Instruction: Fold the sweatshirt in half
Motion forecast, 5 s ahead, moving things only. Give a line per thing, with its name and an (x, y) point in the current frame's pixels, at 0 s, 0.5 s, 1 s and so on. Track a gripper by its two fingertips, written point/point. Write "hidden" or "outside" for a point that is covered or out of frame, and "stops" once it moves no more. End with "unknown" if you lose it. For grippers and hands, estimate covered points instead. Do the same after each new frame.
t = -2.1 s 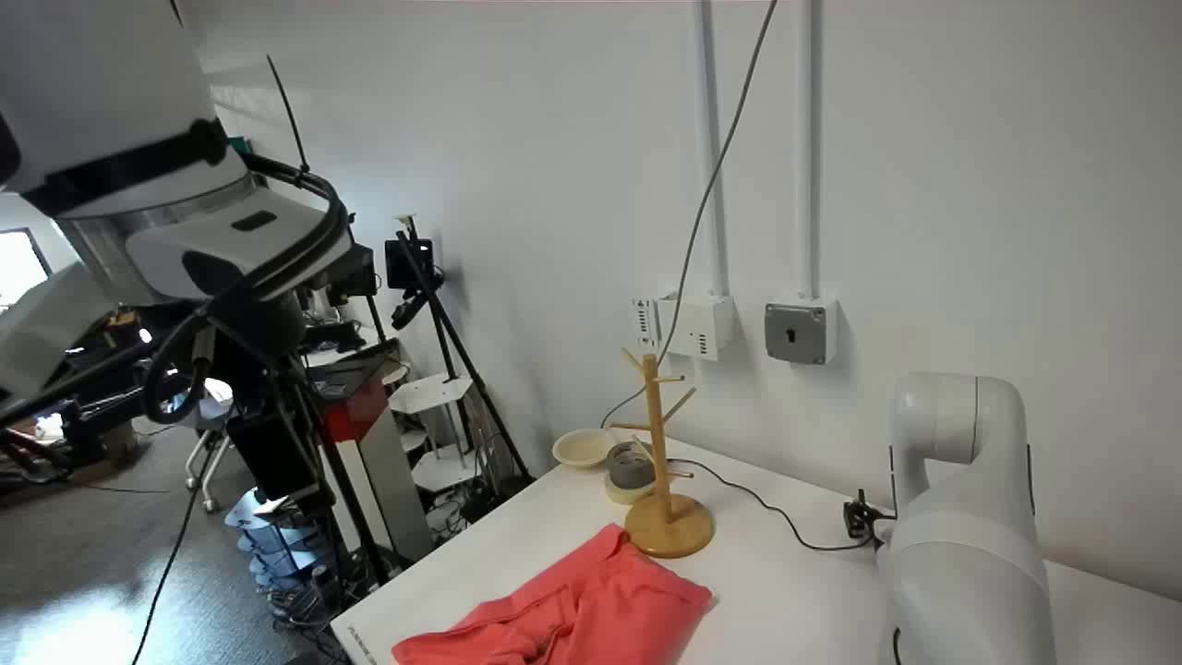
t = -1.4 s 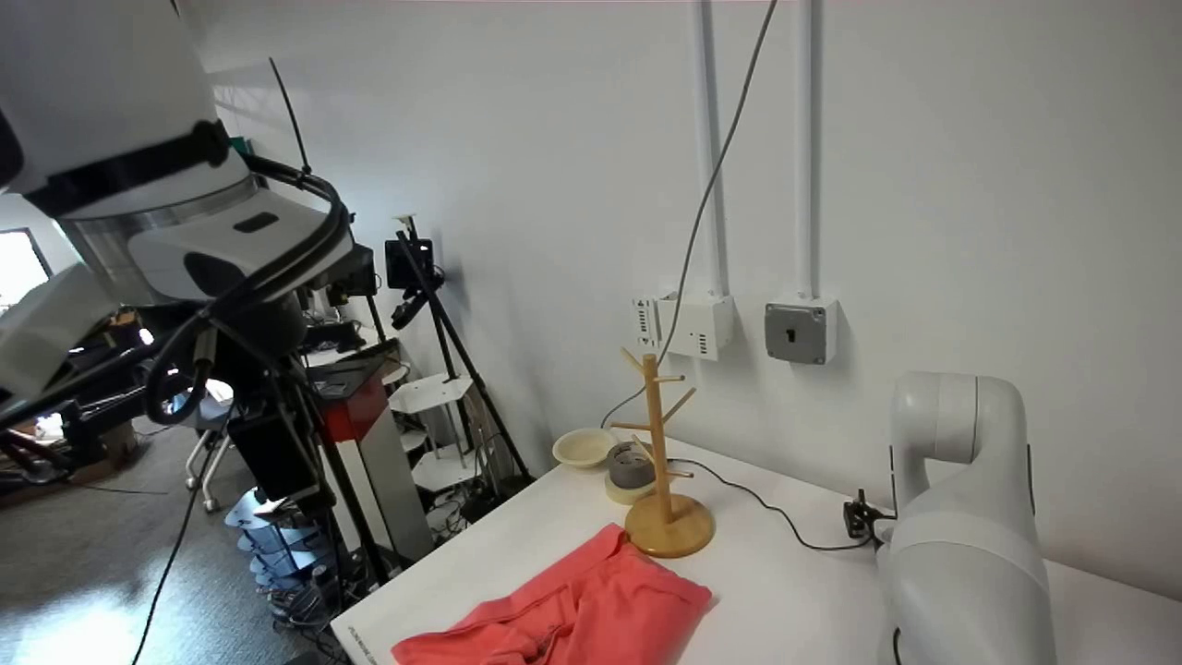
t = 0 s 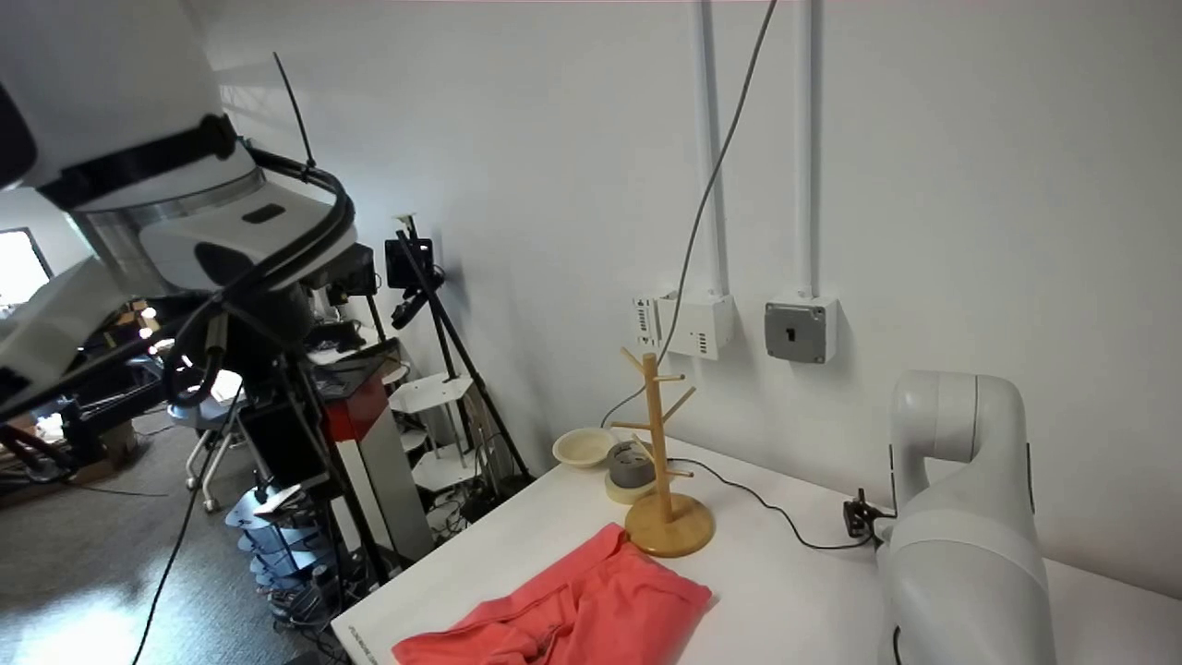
gripper: (330, 498)/(322, 430) (429, 417)/(407, 382) (438, 418)/(414, 383) (430, 537)/(410, 491) (428, 592)/(408, 541) (427, 633)/(410, 577) outside/(422, 613) outside/(427, 627) outside outside outside

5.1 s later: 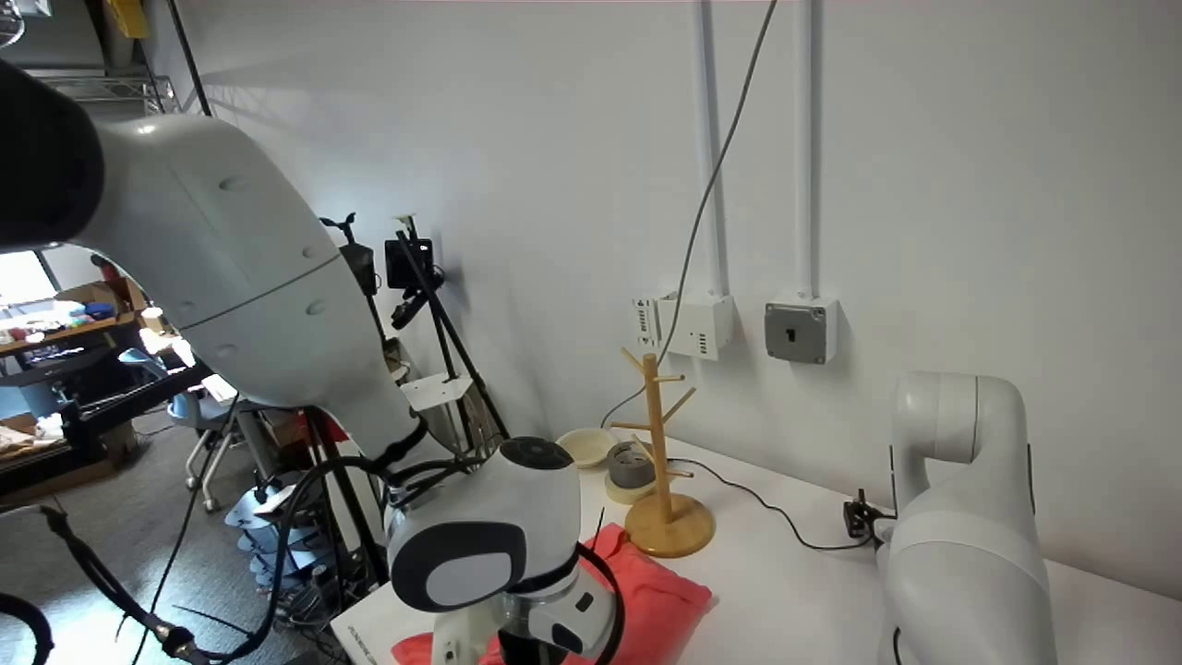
coral red sweatshirt: (576, 624) (576, 624) (576, 624) (582, 624) (587, 624) (590, 619) (592, 610) (598, 611) (604, 607) (610, 607) (617, 613)
gripper: outside outside outside outside outside (550, 641)/(549, 635) (563, 580)/(562, 575) (587, 570)/(587, 565) (607, 549)/(609, 544) (640, 543)/(643, 539) (654, 592)/(673, 567)

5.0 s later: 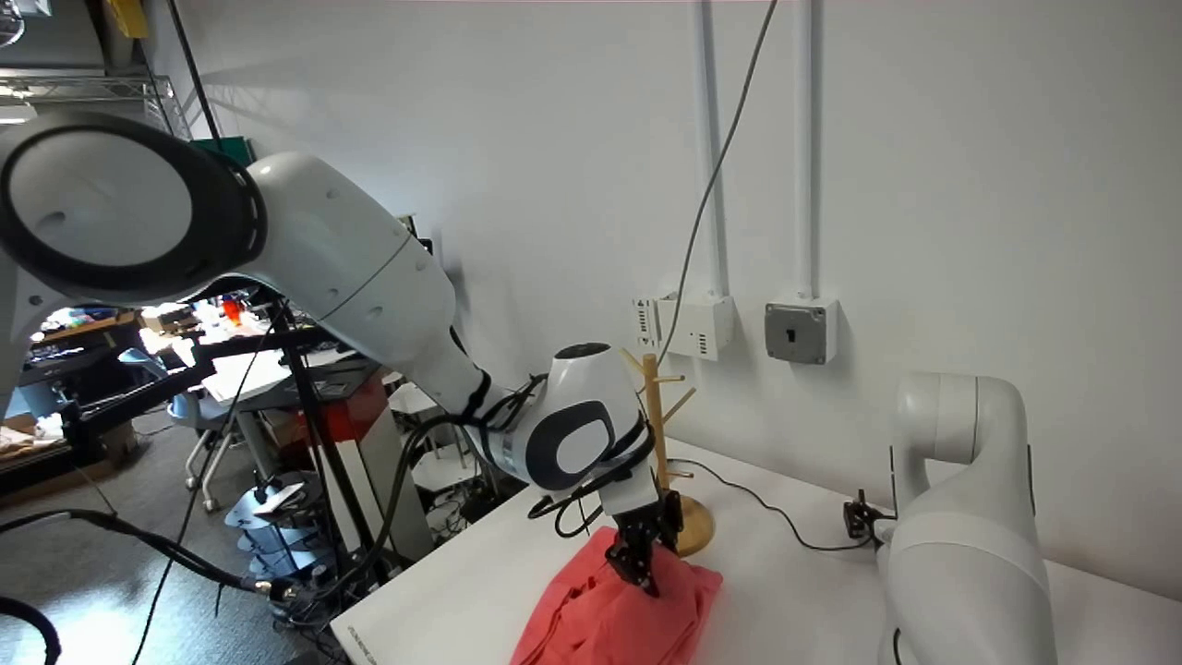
gripper: (654, 592)/(673, 567) (641, 571)/(664, 526) (586, 589)/(601, 542) outside/(541, 614) outside outside outside outside outside (545, 572)/(543, 572) (590, 519)/(589, 519)

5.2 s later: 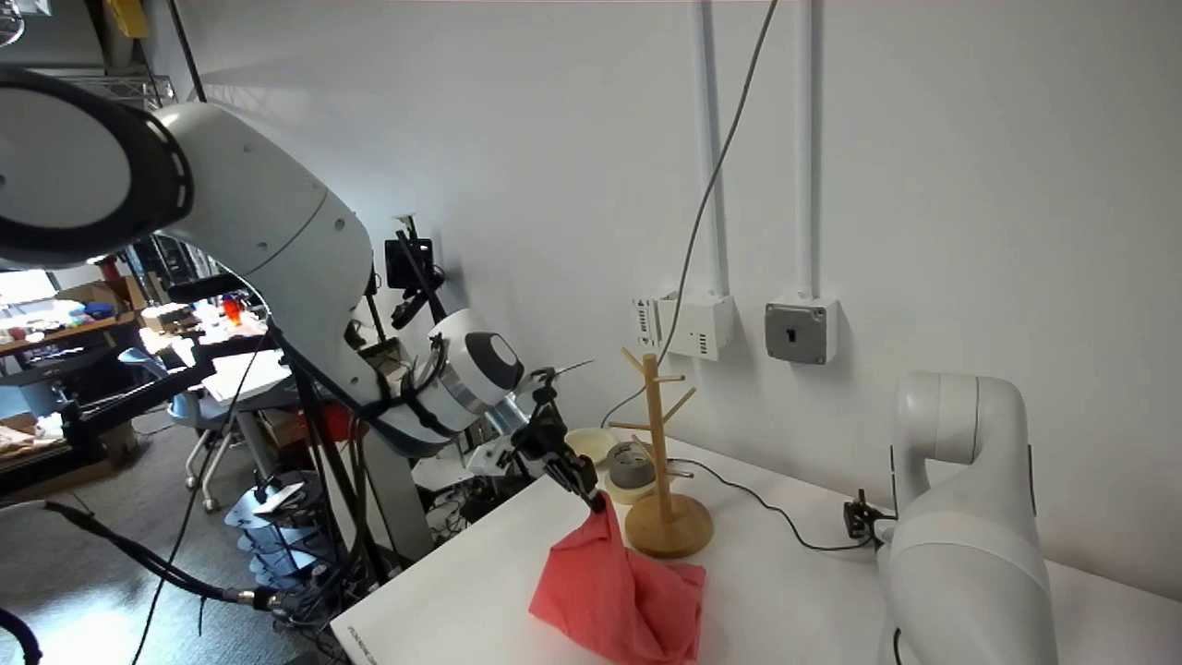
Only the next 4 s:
gripper: (601, 508)/(600, 508) (603, 523)/(602, 522) (608, 554)/(595, 540) (580, 562)/(557, 538) (541, 548)/(514, 528) (499, 541)/(475, 515) stops

